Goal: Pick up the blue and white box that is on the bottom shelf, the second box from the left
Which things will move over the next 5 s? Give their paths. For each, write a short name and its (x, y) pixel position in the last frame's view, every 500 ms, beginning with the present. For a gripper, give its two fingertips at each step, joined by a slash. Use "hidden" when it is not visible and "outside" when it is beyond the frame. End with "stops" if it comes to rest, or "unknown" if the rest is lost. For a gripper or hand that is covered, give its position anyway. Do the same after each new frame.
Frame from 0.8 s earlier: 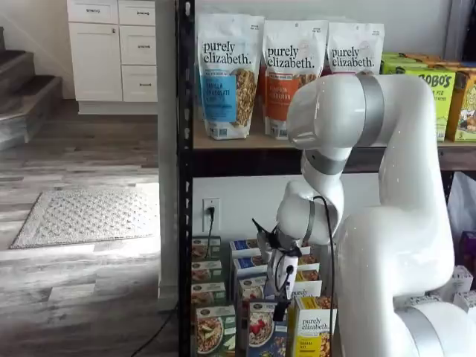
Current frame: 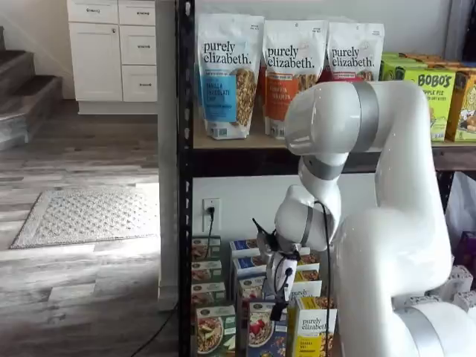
robot gripper: (274, 320)/(280, 312) (273, 320)/(279, 312) (271, 321)/(278, 312) (271, 324)/(277, 314) (271, 328)/(277, 316) (271, 330)/(277, 318) (271, 333)/(275, 321) (269, 335)/(273, 324) stops

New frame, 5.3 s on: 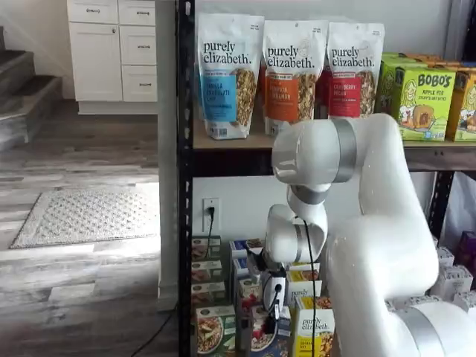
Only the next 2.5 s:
blue and white oatmeal box: (269, 342) (272, 346) (277, 346) (280, 336) (282, 325) (284, 312)
robot gripper: (269, 333)/(273, 326) (271, 338)/(275, 331) (277, 338)/(281, 330) (280, 326)/(285, 319) (282, 312)/(286, 306) (285, 294)/(290, 288)

